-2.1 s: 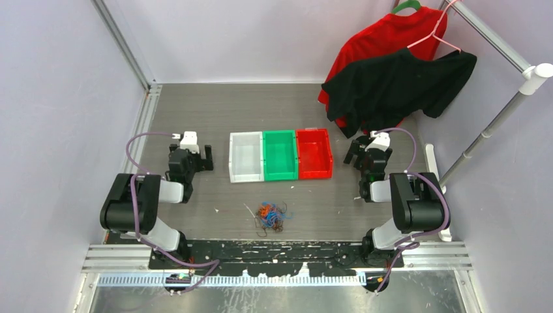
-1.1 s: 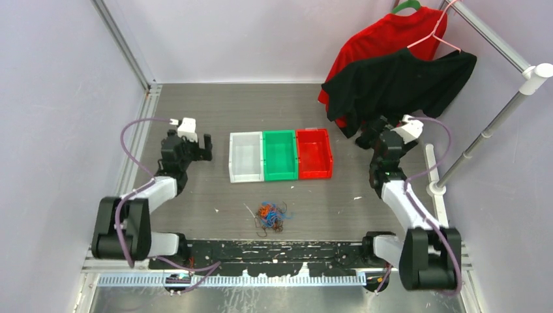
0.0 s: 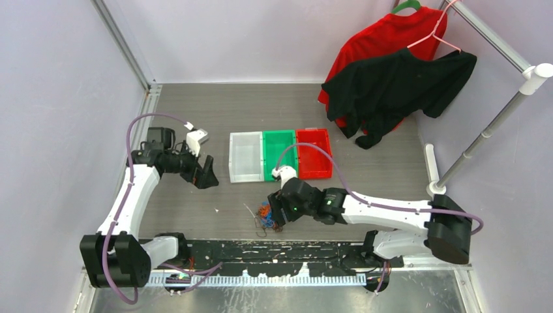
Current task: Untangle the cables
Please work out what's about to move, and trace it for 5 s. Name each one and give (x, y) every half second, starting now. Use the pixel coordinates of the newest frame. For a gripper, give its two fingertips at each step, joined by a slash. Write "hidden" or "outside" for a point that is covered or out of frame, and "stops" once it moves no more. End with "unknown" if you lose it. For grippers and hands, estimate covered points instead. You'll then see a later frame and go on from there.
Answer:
orange cable: (266, 214) (264, 212) (264, 212) (264, 212) (258, 207) (245, 197) (246, 203) stops
dark brown cable: (271, 221) (270, 220) (270, 220) (270, 219) (265, 215) (253, 206) stops
blue cable: (271, 215) (269, 214) (270, 214) (269, 214) (261, 209) (248, 201) (250, 207) stops
blue cable: (274, 215) (271, 214) (272, 214) (271, 213) (263, 209) (250, 201) (251, 205) stops
blue cable: (271, 217) (269, 216) (269, 216) (268, 215) (261, 211) (249, 203) (250, 208) stops
robot's left gripper: (203, 170)/(218, 182) (204, 172)/(219, 185) (204, 173)/(219, 186) (206, 174)/(220, 187) (206, 175)/(220, 188) (208, 175)/(220, 190) (217, 180)/(226, 197) (215, 181)/(224, 198) stops
robot's right gripper: (273, 217)/(288, 207) (268, 206)/(268, 205) (256, 197)/(266, 190) (270, 209)/(277, 204) (257, 195)/(257, 195) (247, 193)/(247, 193) (250, 194)/(265, 186) (255, 214)/(265, 208) (253, 205)/(253, 204) (250, 195)/(250, 195) (249, 204)/(262, 196)

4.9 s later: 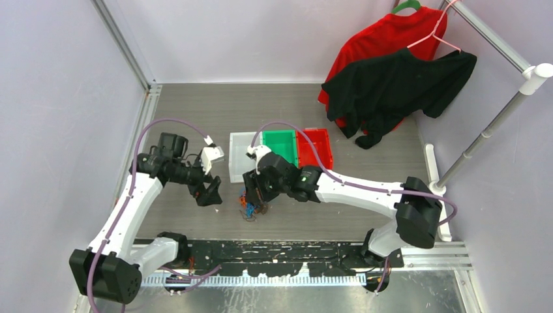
orange cable: (245, 202) (245, 202) (246, 202) (249, 202) (250, 202) (250, 202) (249, 202) (241, 203) (234, 204) (231, 204) (239, 203)
dark brown cable: (254, 208) (254, 208) (253, 208) (250, 208) (248, 208) (248, 208) (247, 206) (240, 203) (234, 201) (232, 198) (239, 197)
blue cable: (249, 208) (249, 207) (248, 206) (246, 200) (241, 194) (239, 190) (238, 189) (229, 180) (220, 172) (214, 165) (206, 152)
blue cable: (251, 206) (251, 206) (250, 205) (250, 201) (250, 200) (250, 199) (249, 198) (242, 198) (234, 198) (234, 196) (236, 191)
blue cable: (250, 208) (250, 208) (249, 208) (248, 205) (247, 203) (247, 202) (246, 201) (240, 201) (233, 201) (232, 199) (237, 195)
robot's left gripper: (214, 182)/(222, 201) (213, 184)/(221, 203) (213, 185)/(221, 204) (219, 184)/(224, 201) (229, 188)/(231, 199) (236, 185)/(237, 188) (234, 179)/(235, 179) (227, 159)/(227, 159) (219, 148)/(219, 148) (212, 136)/(213, 137) (200, 124)/(201, 125)
robot's right gripper: (247, 199)/(260, 191) (251, 210)/(256, 207) (245, 198)/(245, 198) (233, 187)/(233, 187) (224, 182)/(224, 182) (219, 166)/(219, 166) (227, 160)/(241, 155) (243, 181)/(259, 170) (223, 183)/(237, 170) (217, 180)/(231, 170) (224, 191)/(238, 183)

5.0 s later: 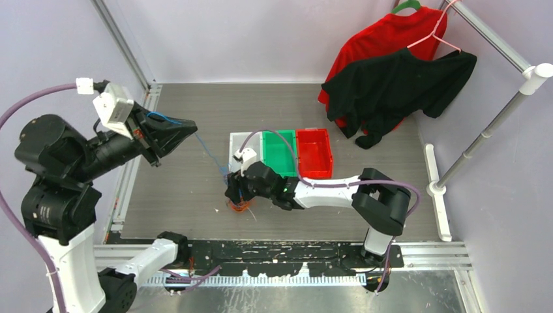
white bin: (246, 156) (246, 156) (246, 156) (246, 156) (246, 156) (246, 156) (242, 148) (234, 150) stops
green bin: (280, 156) (280, 156) (280, 156) (280, 156) (280, 156) (280, 156) (276, 151) (268, 150) stops
red bin: (314, 154) (314, 154) (314, 154) (314, 154) (314, 154) (314, 154) (310, 152) (301, 151) stops
orange cable: (239, 203) (242, 203) (250, 202) stops
dark brown cable: (239, 197) (244, 195) (254, 197) (257, 196) stops
blue cable: (206, 150) (199, 146) (168, 116) (193, 124) (229, 130) (240, 140) (235, 142) (228, 146) (225, 150) (227, 154) (228, 157)
blue cable: (236, 190) (244, 189) (263, 204) (270, 210) stops
blue cable: (238, 195) (243, 192) (260, 204) (267, 208) stops
robot's left gripper: (197, 122)/(198, 123) (174, 106)/(175, 107) (132, 73)/(133, 74) (164, 80)/(165, 81) (218, 101)/(218, 101) (235, 108)/(235, 108) (231, 111)/(232, 112) (223, 114)/(223, 115) (222, 124)/(224, 125) (224, 136)/(226, 138) (227, 139)/(231, 142)
robot's right gripper: (226, 193)/(239, 185) (245, 200)/(257, 192) (262, 202)/(275, 195) (261, 194)/(280, 183) (282, 158)/(302, 157) (294, 162)/(309, 163) (288, 163)/(295, 163) (278, 162)/(285, 162) (268, 157)/(286, 158) (277, 168)/(296, 168) (277, 171)/(296, 170)

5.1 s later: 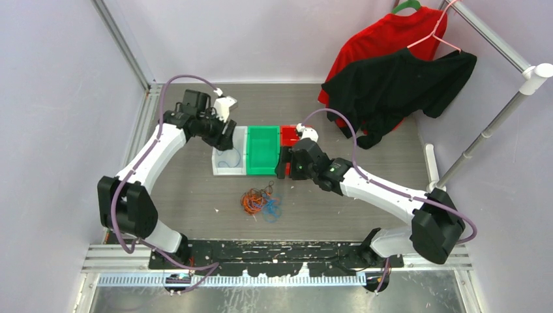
robot's left gripper: (222, 139)/(232, 146) (215, 134)/(231, 148) (218, 176)/(225, 189) (224, 193)/(228, 207) (226, 199)/(226, 203) (231, 168)/(231, 168) (232, 151)/(232, 152) (231, 148)/(234, 153) (224, 129)/(238, 148) (218, 138)/(230, 158) (217, 147)/(229, 168)
robot's right gripper: (277, 170)/(296, 170) (277, 173)/(297, 172) (278, 176)/(298, 175) (281, 179)/(299, 178) (282, 178)/(298, 178) (284, 179)/(298, 179) (285, 178)/(298, 178) (286, 178)/(299, 178) (284, 180)/(300, 180) (273, 207)/(286, 202) (272, 215)/(283, 210)

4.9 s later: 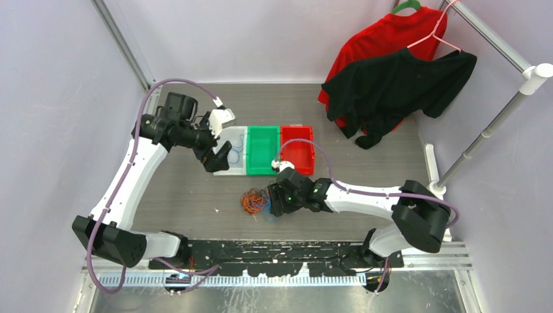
orange cable: (252, 202) (252, 202) (255, 201) (258, 203) (244, 208) (239, 209) (240, 207) (246, 192) (257, 202) (261, 206) (258, 208)
dark brown cable: (260, 195) (260, 195) (262, 195) (273, 197) (260, 212) (255, 218) (256, 217) (258, 184) (251, 193) (258, 206) (254, 218)
blue cable: (271, 208) (272, 203) (267, 188) (259, 182) (245, 183) (242, 180) (246, 173) (273, 156) (310, 138) (330, 114) (373, 76)
blue cable: (269, 207) (269, 203) (263, 192) (256, 192) (245, 193) (238, 186) (235, 174) (230, 164) (228, 181) (234, 196) (239, 208)
robot's left gripper: (217, 146)/(229, 167) (215, 149)/(227, 170) (216, 153)/(226, 176) (220, 156)/(226, 184) (231, 161)/(234, 178) (238, 164)/(238, 167) (224, 154)/(225, 155) (211, 141)/(211, 142) (204, 174)/(205, 174) (201, 183)/(201, 183) (196, 199)/(196, 200)
robot's right gripper: (272, 212)/(284, 206) (279, 209)/(279, 209) (273, 182)/(273, 182) (249, 164)/(249, 164) (236, 167)/(236, 167) (234, 168)/(234, 168) (268, 156)/(268, 156) (289, 148)/(289, 148) (326, 112)/(326, 112) (349, 75)/(349, 75) (392, 54)/(392, 54)

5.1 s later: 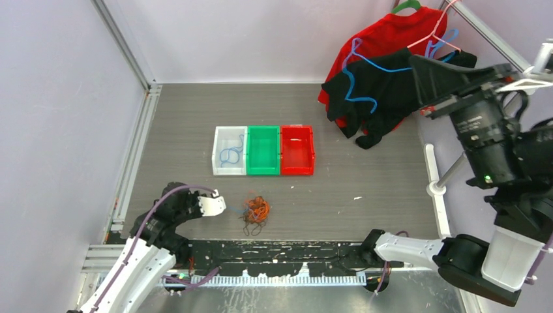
blue cable: (380, 69) (328, 88) (260, 107) (239, 113) (234, 115) (228, 117) (226, 120) (231, 136) (229, 150) (233, 152) (233, 152)
blue cable: (240, 210) (233, 205) (223, 199) (221, 198) (221, 198) (221, 198) (221, 198) (221, 198) (221, 198) (221, 198) (221, 193)
robot's left gripper: (195, 200)/(195, 201) (203, 174)/(203, 174) (206, 181)/(206, 182) (206, 182)/(206, 182) (207, 181)/(207, 182) (208, 182)/(208, 183) (208, 183)/(209, 184) (208, 183)/(209, 184) (207, 182)/(208, 183) (208, 182)/(208, 183) (208, 176)/(209, 177)
robot's right gripper: (407, 54)/(407, 54) (320, 64)/(320, 64) (251, 83)/(251, 83) (235, 105)/(235, 105) (227, 96)/(227, 96) (222, 87)/(222, 87) (225, 88)/(226, 88) (229, 113)/(229, 112) (229, 146)/(229, 146) (227, 148)/(239, 145) (230, 134)/(246, 129)

